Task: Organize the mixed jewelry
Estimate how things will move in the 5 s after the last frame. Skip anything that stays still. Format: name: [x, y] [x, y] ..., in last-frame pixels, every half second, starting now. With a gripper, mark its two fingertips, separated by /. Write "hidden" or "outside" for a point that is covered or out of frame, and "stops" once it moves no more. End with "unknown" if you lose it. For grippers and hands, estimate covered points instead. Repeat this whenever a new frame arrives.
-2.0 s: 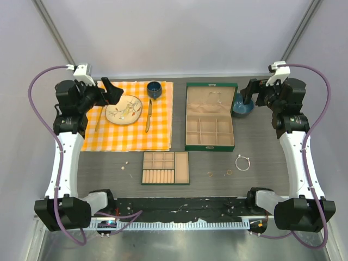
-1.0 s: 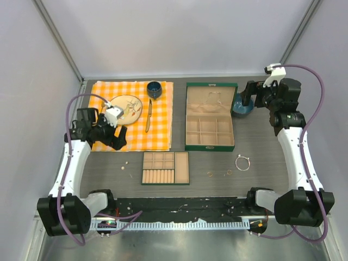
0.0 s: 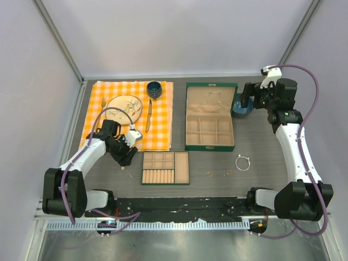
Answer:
robot's left gripper: [124, 156]/[130, 164] [124, 158]/[130, 165] [126, 160]/[130, 165] [128, 163]/[128, 164] [136, 149]/[137, 150] [147, 153]/[148, 154] [149, 156]/[150, 156] [149, 155]/[150, 157] [148, 153]/[151, 158] [133, 150]/[138, 157] [118, 163]/[123, 170]

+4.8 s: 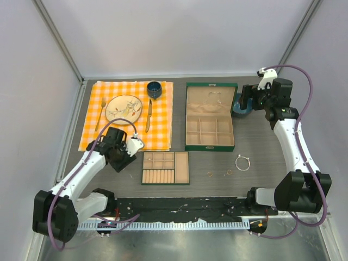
larger pearl earring: hidden hidden hidden [123, 167] hidden hidden hidden hidden [150, 167] stops
robot's left gripper: [118, 161]/[123, 168] [119, 165]/[124, 172] [121, 167]/[124, 172] [126, 167]/[126, 167] [133, 157]/[133, 158] [143, 162]/[143, 162] [148, 165]/[148, 165] [149, 165]/[150, 166] [147, 165]/[148, 167] [146, 159]/[148, 163] [147, 150]/[149, 156]
robot's right gripper: [240, 100]/[259, 98] [240, 101]/[259, 98] [240, 101]/[259, 98] [240, 102]/[259, 99] [240, 102]/[259, 99] [239, 102]/[258, 100] [239, 103]/[258, 100] [239, 103]/[258, 100] [239, 103]/[258, 100] [239, 103]/[258, 100] [234, 124]/[249, 116]

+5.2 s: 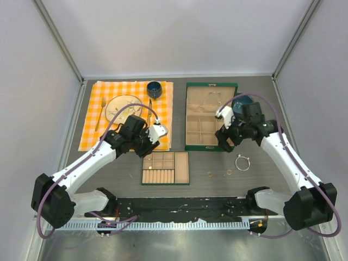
robot's left gripper: [148, 147]/[151, 153] [148, 144]/[152, 150] [148, 142]/[152, 147] [147, 143]/[151, 148] [147, 143]/[151, 149] [146, 143]/[150, 149] [145, 143]/[149, 149] [144, 141]/[148, 147] stops
robot's right gripper: [219, 146]/[228, 134] [211, 174]/[215, 162] [210, 172]/[213, 163] [209, 172]/[212, 164] [210, 174]/[212, 168] [211, 173]/[212, 170] [211, 170]/[211, 169] [209, 161]/[209, 160] [208, 162]/[208, 158] [206, 161]/[208, 155] [210, 161]/[213, 156]

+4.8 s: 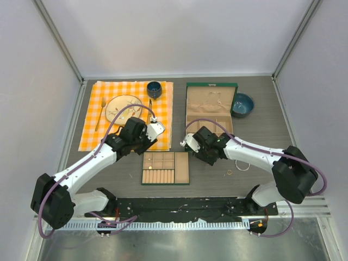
robot's left gripper: [143, 141]/[147, 147] [143, 141]/[147, 147] [143, 141]/[147, 147] [143, 142]/[147, 147] [143, 142]/[147, 148] [143, 142]/[147, 148] [143, 142]/[147, 148] [150, 143]/[154, 149] [171, 134]/[175, 139] [182, 123]/[186, 127] [185, 121]/[189, 125]
robot's right gripper: [208, 161]/[211, 155] [211, 162]/[215, 157] [210, 163]/[213, 159] [209, 162]/[211, 158] [209, 163]/[211, 159] [209, 162]/[210, 160] [209, 161]/[210, 160] [206, 154]/[207, 153] [196, 128]/[197, 127] [192, 123]/[192, 122] [191, 123]/[192, 123]

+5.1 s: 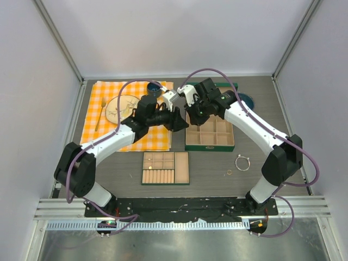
robot's left gripper: [185, 121]/[189, 125] [187, 121]/[191, 124] [188, 121]/[192, 124] [188, 122]/[192, 124] [188, 119]/[192, 122] [188, 120]/[192, 123] [189, 121]/[191, 122] [190, 122]/[192, 123] [191, 123]/[191, 123] [191, 119]/[191, 119] [190, 112]/[190, 112]
robot's right gripper: [191, 123]/[192, 123] [192, 123]/[193, 123] [193, 122]/[193, 121] [193, 121]/[194, 121] [193, 122]/[193, 121] [193, 122]/[193, 121] [193, 122]/[193, 121] [192, 122]/[193, 121] [192, 123]/[195, 121] [197, 117]/[203, 113] [194, 116]/[198, 111]

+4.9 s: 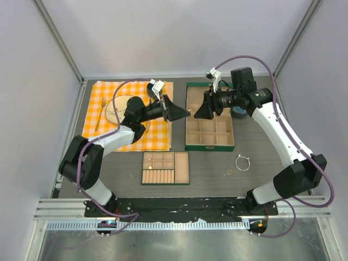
gold ring: [190, 111] [190, 111] [190, 111] [190, 111] [190, 111] [192, 113] [184, 124] hidden hidden hidden hidden
robot's left gripper: [190, 113]/[190, 113] [190, 112]/[190, 112] [190, 113]/[190, 113] [190, 113]/[190, 113] [190, 113]/[190, 113] [185, 112]/[186, 113] [142, 96]/[148, 98] [128, 105]/[138, 107] [124, 111]/[134, 112] [125, 110]/[135, 111] [128, 109]/[137, 110]
robot's right gripper: [195, 116]/[199, 111] [191, 114]/[195, 110] [191, 112]/[193, 110] [191, 114]/[192, 112] [192, 114]/[192, 113] [192, 114]/[193, 113] [187, 123]/[188, 122] [170, 146]/[171, 145] [173, 162]/[172, 160] [171, 157]/[171, 155] [170, 158]/[169, 156]

